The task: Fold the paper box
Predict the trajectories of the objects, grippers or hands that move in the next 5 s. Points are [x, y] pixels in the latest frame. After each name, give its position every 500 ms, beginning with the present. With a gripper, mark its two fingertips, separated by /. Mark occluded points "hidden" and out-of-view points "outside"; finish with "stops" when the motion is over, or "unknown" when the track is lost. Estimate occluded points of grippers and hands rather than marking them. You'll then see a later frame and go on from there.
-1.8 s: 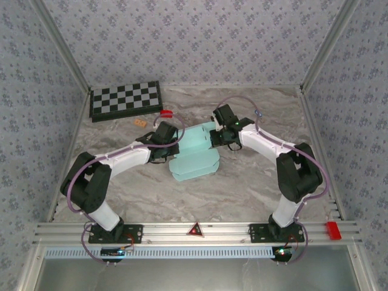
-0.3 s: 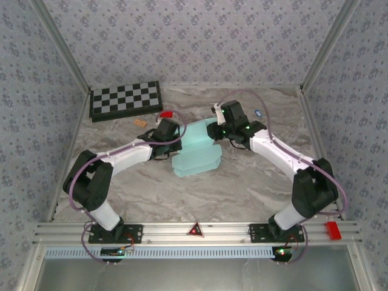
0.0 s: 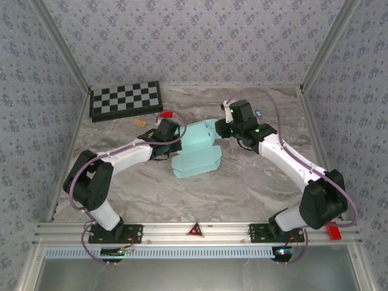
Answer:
robot's right gripper: [219, 125]/[224, 124] [235, 124]/[240, 124] [224, 131]/[229, 131] [218, 134]/[223, 133] [213, 138]/[217, 136] [210, 141]/[214, 139] [208, 142]/[213, 139] [208, 141]/[214, 138] [206, 141]/[212, 139] [203, 141]/[208, 138] [204, 135]/[210, 133]

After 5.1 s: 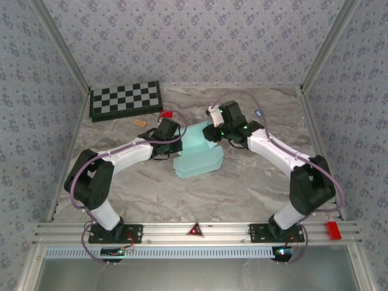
robot's right gripper: [206, 132]/[211, 129] [225, 129]/[232, 128] [216, 135]/[224, 133] [210, 141]/[218, 138] [208, 141]/[215, 138] [212, 138]/[218, 136] [213, 138]/[218, 136] [215, 138]/[219, 135] [217, 137]/[221, 135] [219, 137]/[221, 136] [216, 139]/[219, 138]

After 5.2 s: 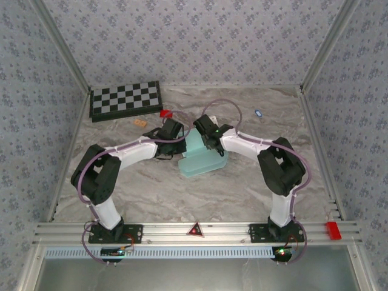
mint green paper box: [202, 152] [202, 150] [202, 149] [202, 142] [203, 133] [202, 133] [202, 133] [204, 134] [205, 134] [205, 131] [206, 129]
robot's left gripper: [181, 147]/[182, 147] [181, 146]/[182, 146] [181, 146]/[182, 145] [181, 143]/[182, 142] [183, 142]/[184, 142] [184, 146]/[184, 145] [184, 146]/[184, 145] [184, 146]/[185, 145] [186, 151]/[193, 141] [183, 147]/[195, 134] [165, 133]/[183, 128]
robot's right gripper: [215, 139]/[220, 137] [210, 137]/[220, 134] [214, 132]/[224, 130] [225, 126]/[236, 126] [225, 132]/[235, 136] [213, 138]/[223, 142] [212, 140]/[218, 143] [218, 142]/[218, 142] [220, 139]/[221, 139] [228, 132]/[228, 132] [223, 125]/[223, 124]

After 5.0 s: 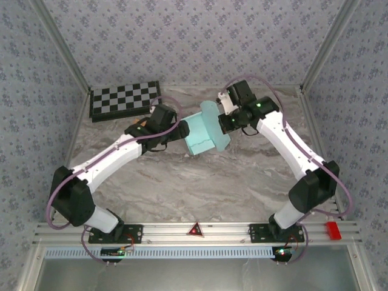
mint green paper box: [206, 129] [206, 137] [206, 145] stops
robot's left gripper: [165, 133]/[183, 128] [147, 133]/[167, 132] [145, 137]/[164, 136] [148, 140]/[166, 139] [152, 139]/[168, 142] [160, 137]/[171, 144] [170, 139]/[178, 147] [177, 138]/[182, 145] [181, 136]/[184, 140] [182, 138]/[182, 138] [181, 141]/[181, 141]
robot's right gripper: [223, 125]/[223, 125] [217, 132]/[217, 132] [214, 131]/[214, 131] [209, 134]/[209, 126] [216, 119]/[220, 109] [240, 137]/[250, 134] [240, 152]/[250, 154] [234, 149]/[243, 152] [230, 143]/[239, 146] [227, 140]/[236, 142] [224, 146]/[232, 146]

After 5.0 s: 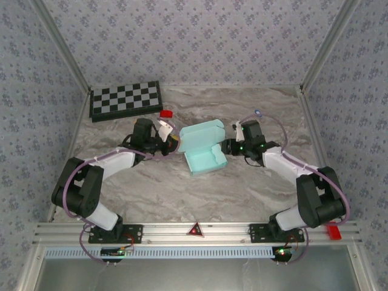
robot's right gripper: [223, 146]/[232, 146] [218, 150]/[224, 149] [218, 150]/[224, 149] [217, 150]/[222, 149] [218, 151]/[222, 150] stops

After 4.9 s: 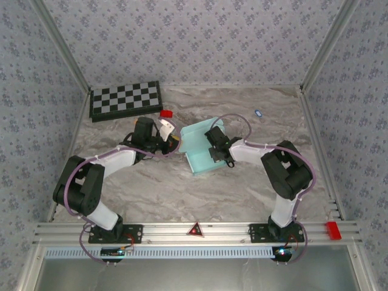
robot's right gripper: [220, 152]/[223, 152] [220, 155]/[226, 153] [219, 155]/[226, 153] [222, 157]/[228, 156] [224, 160]/[227, 159] [225, 160]/[226, 160] [226, 159]/[227, 159] [227, 159]/[227, 159] [226, 158]/[228, 158] [224, 157]/[230, 156] [222, 158]/[229, 156]

